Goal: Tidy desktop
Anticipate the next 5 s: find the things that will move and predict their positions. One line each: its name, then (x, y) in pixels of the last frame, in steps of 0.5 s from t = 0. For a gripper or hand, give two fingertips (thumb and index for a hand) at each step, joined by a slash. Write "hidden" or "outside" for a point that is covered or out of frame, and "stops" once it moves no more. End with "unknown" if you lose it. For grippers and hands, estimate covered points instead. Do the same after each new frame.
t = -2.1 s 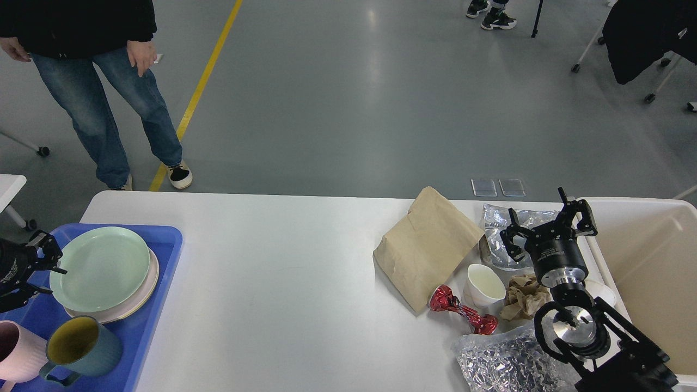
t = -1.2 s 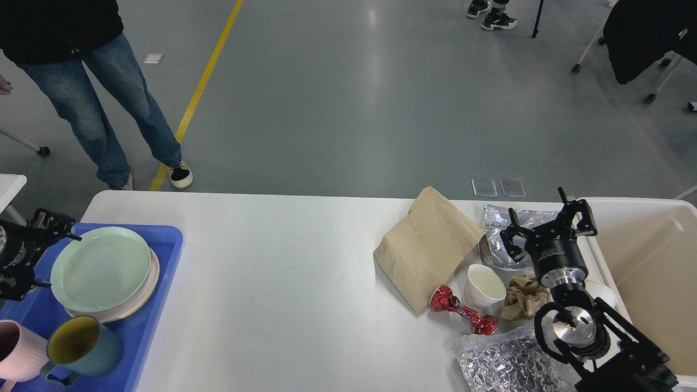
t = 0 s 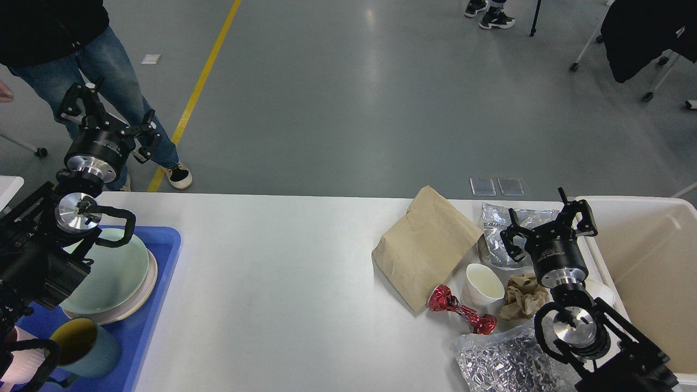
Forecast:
hand on the left: (12, 94)/(11, 101) (2, 74)/(2, 80) (11, 58)/(16, 63) (18, 65)/(19, 72) (50, 40)/(52, 51) (46, 38)/(41, 47) (47, 38)/(47, 46) (54, 35)/(56, 45) (61, 41)/(74, 54) (92, 64)/(93, 74) (150, 41)/(148, 49)
hand on the right: outside outside (88, 65)/(97, 72) (120, 60)/(128, 65) (35, 52)/(26, 64) (36, 50)/(30, 58) (36, 50)/(30, 58) (46, 50)/(38, 60) (66, 42)/(71, 50) (129, 26)/(137, 35) (160, 6)/(166, 11)
robot's left gripper: (106, 79)/(151, 108) (106, 139)/(154, 161) (107, 140)/(157, 160) (130, 148)/(178, 166) (150, 165)/(196, 183) stops
robot's right gripper: (558, 184)/(513, 203) (558, 184)/(513, 203) (558, 184)/(513, 203) (558, 184)/(513, 203) (558, 184)/(513, 203) (558, 184)/(513, 203) (558, 183)/(513, 203) (558, 183)/(513, 203) (558, 184)/(513, 203) (583, 149)/(535, 169) (586, 149)/(539, 170)

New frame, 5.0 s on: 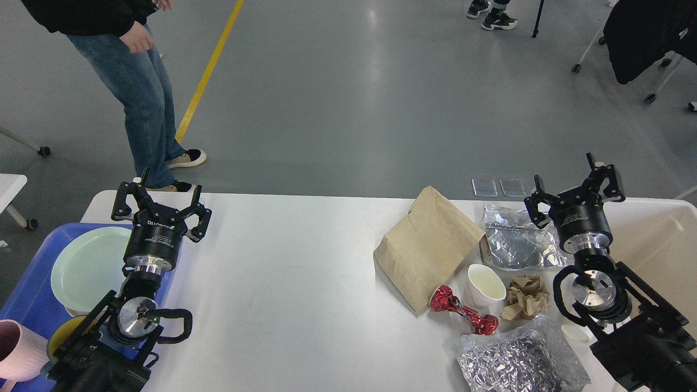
hand on the right: (160, 5)/(167, 11) (174, 24)/(174, 32) outside outside outside outside outside outside outside outside outside
robot's right gripper: (586, 149)/(539, 170) (571, 155)/(526, 178) (572, 145)/(528, 171) (557, 120)/(525, 157) (480, 122)/(499, 154) (412, 162)/(460, 176) (498, 192)/(566, 177) (495, 208)/(563, 201) (398, 186)/(445, 196) (382, 211)/(420, 225) (403, 216)/(439, 232)

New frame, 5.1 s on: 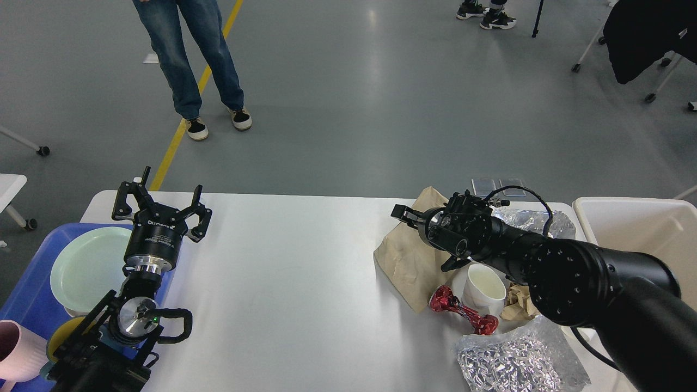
brown paper bag: (428, 247) (428, 249) (427, 262) (413, 256) (394, 231) (418, 185) (498, 172) (582, 186) (642, 228) (679, 278) (669, 302)
crushed red can: (463, 310) (463, 310) (475, 319) (480, 323) stops
robot's right gripper: (399, 215)/(434, 232) (392, 229)/(427, 247) (403, 254)/(403, 254) (402, 253)/(402, 253) (375, 224)/(375, 224) (412, 174)/(412, 174) (522, 175)/(522, 175) (593, 178)/(593, 178) outside outside (671, 313)/(671, 313)

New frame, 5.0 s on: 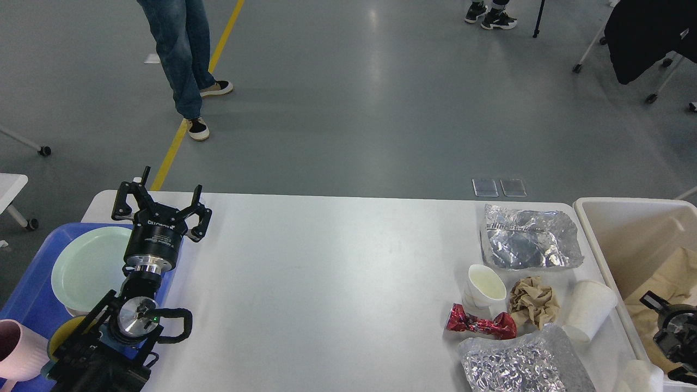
brown paper bag: (669, 303) (668, 306) (648, 325) stops
white paper cup: (639, 382) (639, 382) (639, 382) (639, 382) (639, 382) (639, 382) (639, 382) (639, 382) (639, 382) (634, 384) (622, 387)
robot's right gripper: (671, 313)/(671, 313) (661, 290)/outside (649, 278)/(692, 308) (613, 230)/(662, 254) (540, 210)/(607, 219) (548, 238)/(618, 245) (620, 332)/(685, 349) (611, 360)/(665, 378) (614, 373)/(668, 390) (611, 382)/outside (606, 385)/(621, 391)

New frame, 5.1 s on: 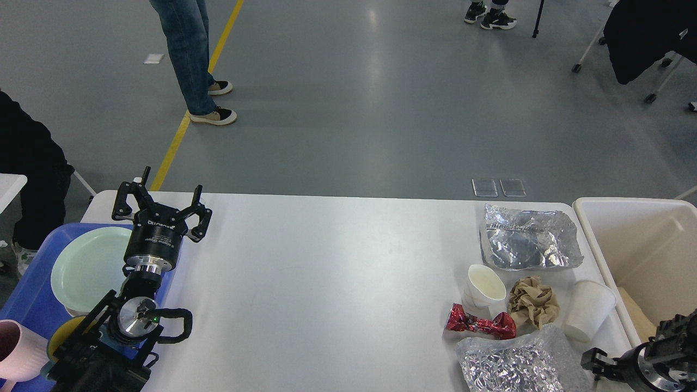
white paper cup: (620, 388) (626, 384) (631, 353) (619, 277) (590, 237) (613, 245) (654, 273) (675, 299) (672, 311) (661, 317) hidden
robot's right gripper: (612, 387)/(617, 389) (628, 375)/(628, 375) (626, 353)/(626, 353) (604, 249)/(604, 249) (557, 223)/(557, 223) (614, 225)/(614, 225) (679, 252)/(679, 252) (687, 293)/(687, 293) (667, 285)/outside (667, 263)/outside (624, 212)/(672, 237)

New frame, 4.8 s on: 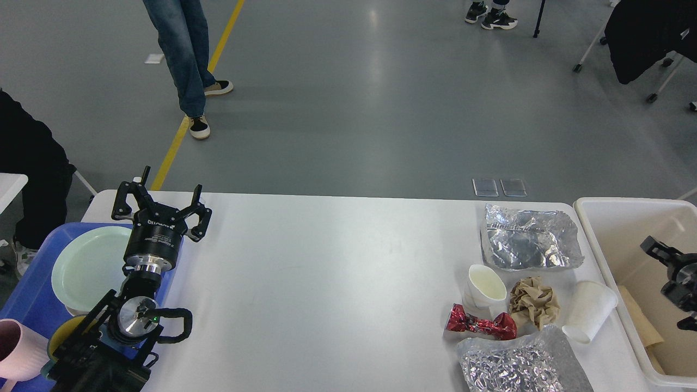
white paper cup: (484, 287) (484, 287) (484, 287) (484, 287) (484, 287) (484, 287) (484, 289) (484, 291) (482, 297) (475, 277) (508, 218)
hand on the left: outside outside outside outside outside outside outside outside outside (83, 17)/(81, 24) (101, 15)/(96, 21)
robot's right gripper: (658, 239)/outside (587, 177)/(642, 200) (521, 186)/(587, 193) (518, 215)/(582, 225) (484, 252)/(534, 261) (450, 267)/(495, 276) (449, 273)/(491, 283) (454, 285)/(466, 288) (463, 291)/(463, 291) (456, 268)/(456, 268) (482, 204)/(482, 204)

